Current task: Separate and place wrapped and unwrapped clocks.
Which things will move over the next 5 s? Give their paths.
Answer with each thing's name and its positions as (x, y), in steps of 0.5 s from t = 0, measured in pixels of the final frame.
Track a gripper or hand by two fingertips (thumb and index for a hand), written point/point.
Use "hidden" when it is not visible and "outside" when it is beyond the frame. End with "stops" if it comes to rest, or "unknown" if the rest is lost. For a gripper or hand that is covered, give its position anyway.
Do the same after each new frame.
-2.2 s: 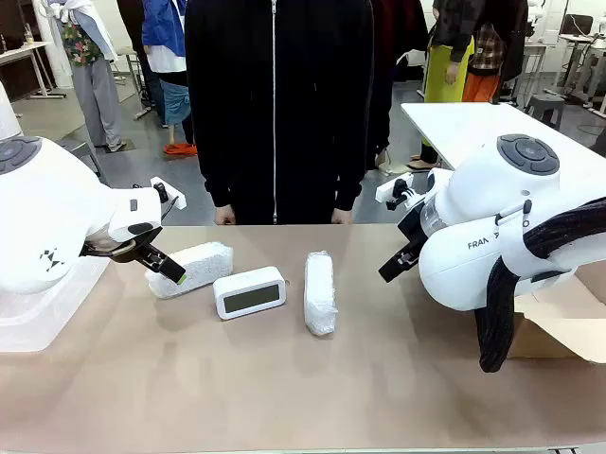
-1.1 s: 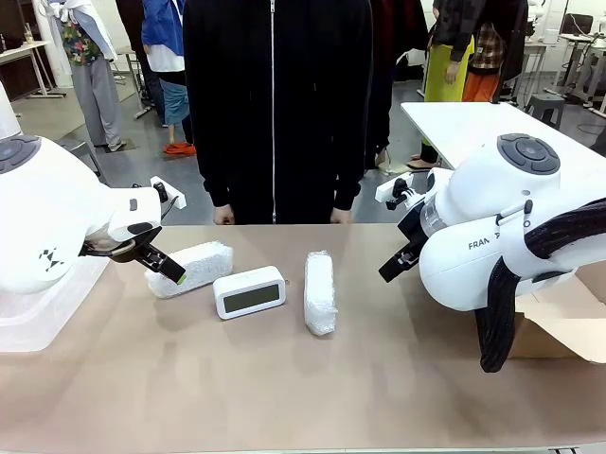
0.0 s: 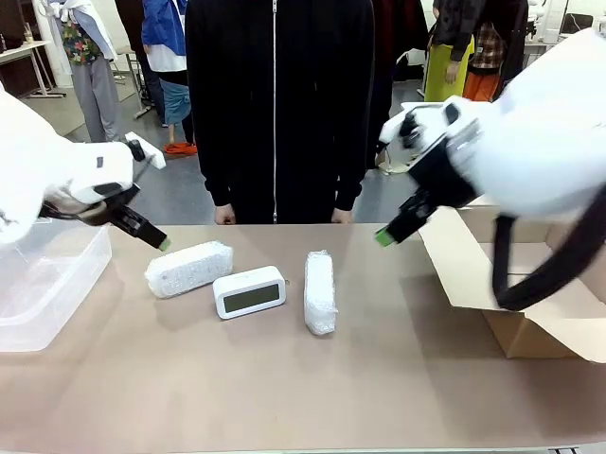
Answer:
hand on the left: (233, 224)/(226, 231) (233, 224)/(226, 231) (233, 224)/(226, 231) (233, 224)/(226, 231) (224, 175)/(220, 175) (216, 144)/(209, 148) (221, 199)/(198, 232) (230, 196)/(201, 227) (230, 191)/(201, 222) (223, 187)/(195, 218) (221, 187)/(193, 219)
hand on the right: (334, 223)/(342, 231) (334, 223)/(342, 231) (334, 223)/(342, 231) (334, 223)/(342, 231) (335, 223)/(342, 230) (337, 222)/(344, 229) (344, 221)/(351, 228) (352, 221)/(359, 227) (348, 221)/(356, 228) (339, 222)/(347, 230) (337, 222)/(344, 230)
robot's left gripper: (161, 246)/(128, 226) (113, 217)/(93, 193) (63, 210)/(49, 183) (81, 214)/(67, 187) stops
robot's right gripper: (405, 213)/(381, 240) (470, 179)/(462, 211) (483, 167)/(479, 200) (477, 170)/(473, 202) (480, 170)/(474, 202) (480, 170)/(474, 202) (480, 170)/(474, 202) (480, 170)/(474, 202) (480, 170)/(474, 202) (451, 155)/(446, 187) (264, 152)/(256, 183)

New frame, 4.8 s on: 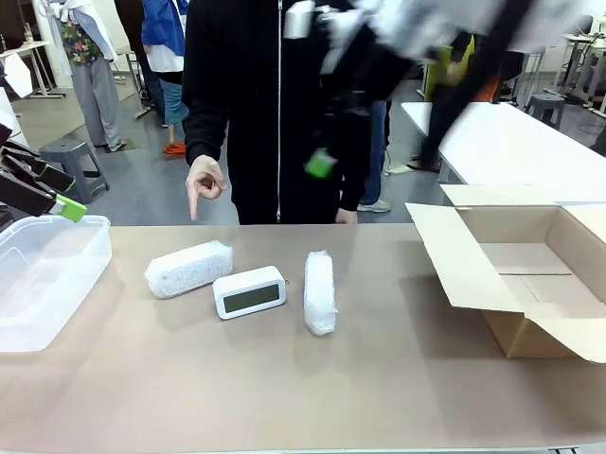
hand on the left: (221, 187)/(193, 219) (221, 187)/(192, 219) (220, 186)/(192, 217) (219, 186)/(191, 217) (216, 187)/(194, 209) (216, 189)/(202, 198) outside outside outside outside outside
robot's right gripper: (325, 141)/(318, 171) (243, 170)/(239, 203) (239, 173)/(235, 206) (222, 186)/(222, 216) (196, 208)/(200, 234) (189, 223)/(196, 248) (196, 235)/(205, 260) (196, 241)/(203, 266) (198, 248)/(205, 273) (201, 255)/(206, 271) (203, 265)/(204, 268)

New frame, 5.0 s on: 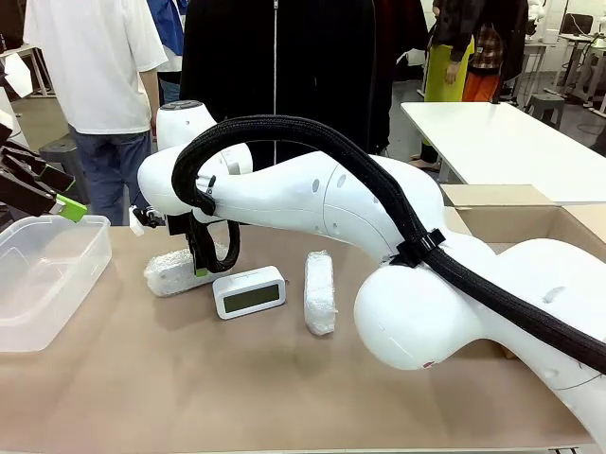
bubble-wrapped clock: (187, 269) (183, 248) (205, 184) (208, 156) (211, 129) (213, 130) (212, 126) (263, 109) (332, 101) (423, 148) (474, 192)
hand on the left: outside outside (240, 148)/(233, 154) (237, 180)/(231, 186) (235, 212)/(229, 217) (236, 219)/(230, 223) stops
robot's right gripper: (203, 265)/(204, 268) (196, 238)/(199, 252) (220, 179)/(219, 191) (222, 145)/(219, 157) (231, 116)/(225, 129) (231, 127)/(226, 140) (231, 124)/(225, 137) (239, 120)/(230, 133) (348, 96)/(326, 100) (445, 157)/(418, 155) (491, 192)/(464, 186)

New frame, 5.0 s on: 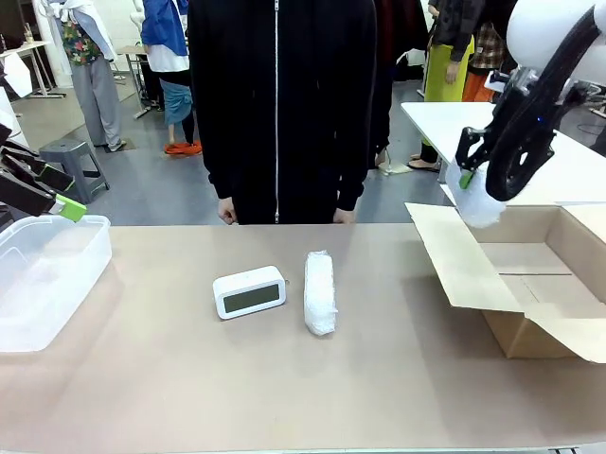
bubble-wrapped clock: (474, 192) (491, 198) (510, 210) (517, 231) (511, 247) (508, 266) stops
robot's right gripper: (491, 192)/(464, 186) (494, 201)/(467, 195) (540, 208)/(512, 205) (531, 233)/(505, 229) (535, 245)/(495, 241) (541, 245)/(497, 241) (549, 239)/(502, 236) (597, 190)/(541, 187) outside/(557, 167) stops

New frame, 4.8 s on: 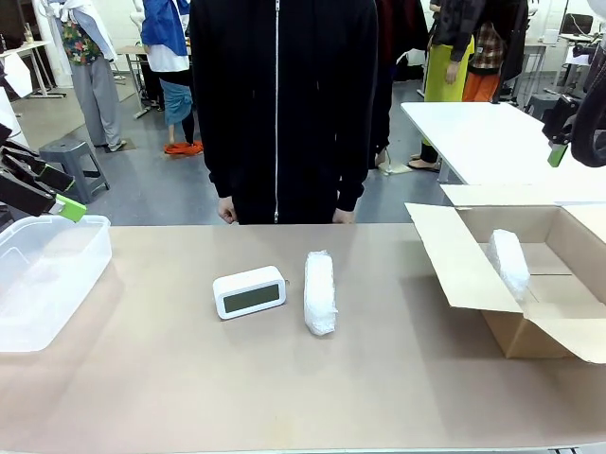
hand on the left: (236, 219)/(230, 223) (236, 219)/(231, 223) (237, 219)/(231, 223) (237, 219)/(231, 223) (236, 219)/(231, 223) (236, 219)/(230, 223) (236, 220)/(230, 223) (236, 220)/(230, 224) (240, 210)/(233, 216) (247, 193)/(238, 202) (254, 176)/(242, 188)
robot's right gripper: outside/(555, 163) outside/(555, 164) outside/(555, 164) outside/(555, 164) (580, 159)/(525, 159) (492, 153)/(453, 163) (436, 157)/(411, 170) (417, 169)/(402, 183) (418, 167)/(407, 189) stops

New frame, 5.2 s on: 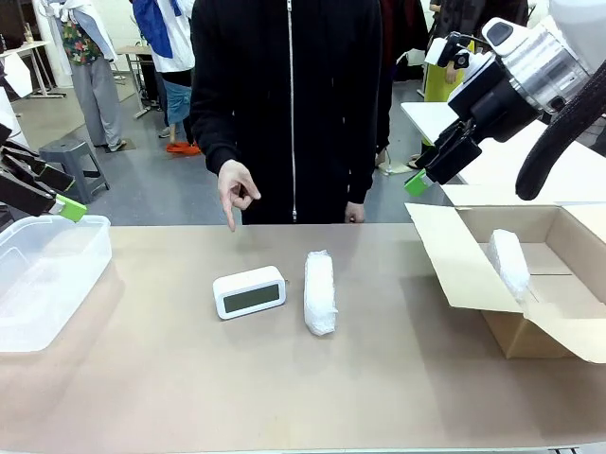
hand on the left: (259, 198)/(234, 231) (265, 190)/(240, 224) (265, 187)/(241, 221) (262, 186)/(240, 221) (259, 185)/(238, 220) (260, 185)/(241, 220) (262, 185)/(245, 219) stops
robot's left gripper: (80, 213)/(66, 186) (80, 213)/(66, 186) (80, 213)/(66, 186) (88, 217)/(74, 189) (197, 238)/(184, 214) (226, 264)/(215, 240) (229, 264)/(221, 240) (231, 268)/(223, 243) (249, 287)/(242, 264) (249, 295)/(241, 272) (250, 297)/(242, 277)

